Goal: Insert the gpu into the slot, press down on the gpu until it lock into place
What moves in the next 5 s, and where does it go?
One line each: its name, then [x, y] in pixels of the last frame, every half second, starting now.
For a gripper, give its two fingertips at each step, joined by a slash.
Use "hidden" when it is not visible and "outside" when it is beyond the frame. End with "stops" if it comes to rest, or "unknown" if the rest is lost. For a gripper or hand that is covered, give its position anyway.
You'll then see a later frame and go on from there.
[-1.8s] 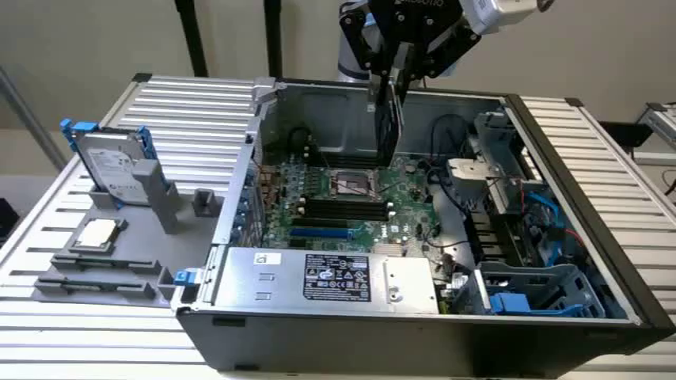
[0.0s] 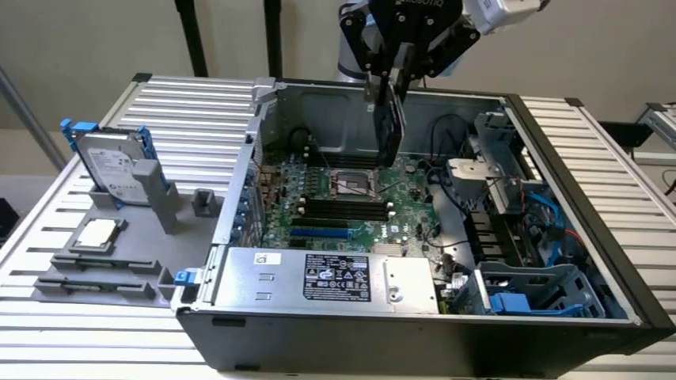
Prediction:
gripper: [393, 101]/[378, 100] [392, 101]/[378, 101] [390, 101]/[377, 102] [389, 102]/[376, 103] [388, 103]/[376, 104] [387, 104]/[375, 106] [386, 105]/[375, 108] [385, 106]/[375, 110] [384, 108]/[375, 113] [383, 110]/[375, 115] [383, 112]/[376, 118]

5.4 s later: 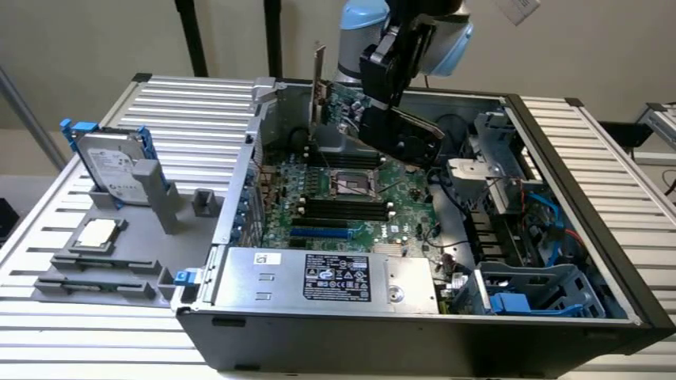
graphics card with black cooler: [379, 128] [378, 129] [377, 131] [376, 133] [373, 136] [368, 141] [362, 146] [357, 152] [353, 159] [348, 168] [342, 174]
gripper: [383, 114]/[376, 120] [382, 117]/[377, 124] [382, 121]/[378, 128] [382, 123]/[379, 131] [381, 123]/[380, 131] [374, 127]/[373, 135] [368, 134]/[366, 143] [364, 142]/[362, 151] [360, 149]/[359, 159] [355, 156]/[354, 165] [349, 163]/[348, 172]

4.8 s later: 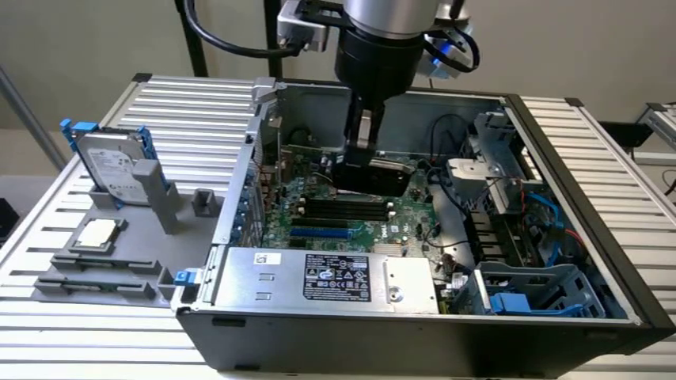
graphics card with black cooler: [344, 172] [339, 176] [333, 182] [329, 188] [327, 193] [326, 198] [324, 202] [323, 206] [322, 209] stops
gripper: [351, 160]/[350, 169] [345, 167]/[344, 176] [340, 172]/[339, 182] [335, 177]/[335, 187] [335, 182]/[334, 192] [333, 187]/[333, 196] [333, 191]/[332, 201] [332, 195]/[331, 205] [330, 199]/[329, 208] stops

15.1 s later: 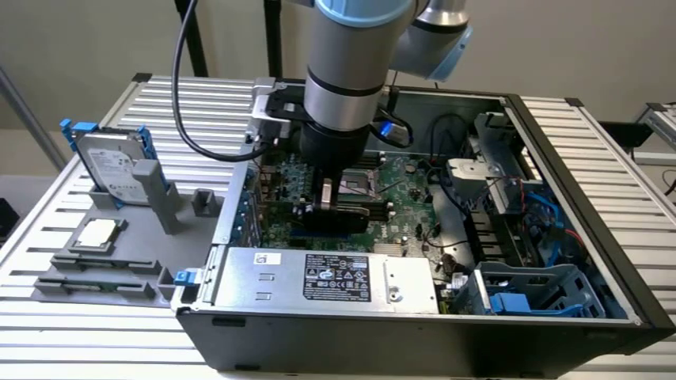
gripper: [319, 206]/[318, 215] [320, 206]/[320, 215] [320, 207]/[320, 216] [320, 209]/[319, 218] [320, 210]/[320, 219] [320, 211]/[320, 220] [320, 207]/[320, 220] [321, 198]/[320, 211] [319, 191]/[319, 199] [307, 193]/[307, 193] [296, 192]/[296, 193]

